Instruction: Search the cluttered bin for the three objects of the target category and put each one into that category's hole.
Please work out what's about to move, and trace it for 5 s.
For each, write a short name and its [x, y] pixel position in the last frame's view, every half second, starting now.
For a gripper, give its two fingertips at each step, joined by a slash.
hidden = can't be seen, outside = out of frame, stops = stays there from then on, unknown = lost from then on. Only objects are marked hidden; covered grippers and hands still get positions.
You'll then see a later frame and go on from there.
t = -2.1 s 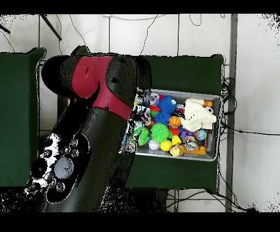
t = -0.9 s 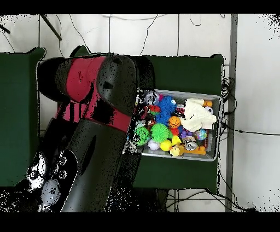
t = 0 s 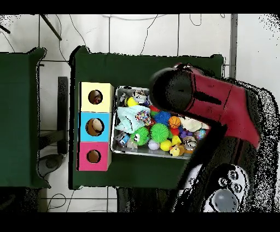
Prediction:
gripper: [193, 71]/[203, 78] [222, 87]/[232, 92] [191, 87]/[201, 89] [164, 80]/[174, 82] [172, 73]/[182, 75] [169, 71]/[179, 73] [151, 82]/[161, 83] [140, 80]/[150, 82] [141, 75]/[151, 77] [151, 75]/[160, 78] [152, 81]/[161, 84]

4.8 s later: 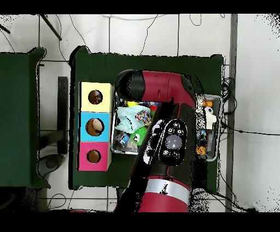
gripper: [152, 78]/[161, 81] [150, 84]/[159, 86] [151, 91]/[160, 94] [152, 96]/[162, 99] [149, 94]/[158, 97] [145, 93]/[154, 96] [145, 92]/[154, 94] [149, 99]/[158, 101] [153, 104]/[161, 106] [150, 105]/[158, 107] [145, 107]/[153, 108]

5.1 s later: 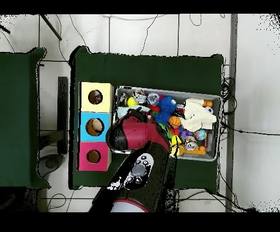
gripper: [145, 108]/[153, 110] [145, 112]/[154, 113] [145, 112]/[154, 113] [145, 111]/[154, 113] [150, 119]/[150, 119] [150, 121]/[150, 121] [150, 121]/[150, 121] [146, 120]/[154, 122] [146, 120]/[154, 121] [143, 119]/[151, 121] [141, 119]/[145, 120]

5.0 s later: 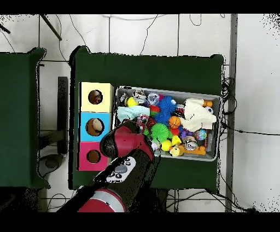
multicolored patterned packet: [143, 121] [143, 121] [145, 120] hidden hidden hidden hidden [119, 95] [116, 95] [108, 97] hidden
gripper: [140, 119]/[146, 120] [144, 120]/[144, 120] [147, 119]/[147, 119] [152, 116]/[153, 116] [152, 99]/[152, 99] [134, 87]/[135, 87] [123, 89]/[123, 89] [122, 91]/[123, 91] [118, 94]/[118, 94] [110, 99]/[110, 99] [102, 93]/[102, 93]

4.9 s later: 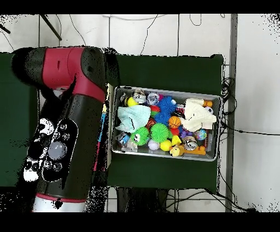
gripper: [102, 92]/[102, 93] [95, 82]/[95, 82] [101, 72]/[102, 72] [118, 74]/[118, 74] [120, 77]/[120, 77] [117, 81]/[117, 81] [113, 82]/[113, 82] [108, 85]/[109, 85] [107, 87]/[107, 87] [103, 89]/[104, 89] [104, 91]/[104, 91]

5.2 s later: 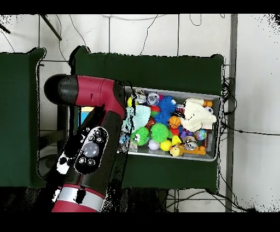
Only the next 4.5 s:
gripper: [107, 90]/[107, 91] [107, 91]/[107, 91] [105, 93]/[105, 93] [105, 93]/[105, 93] [105, 93]/[105, 93] [100, 96]/[100, 96] [96, 97]/[96, 97] [99, 91]/[99, 91] stops

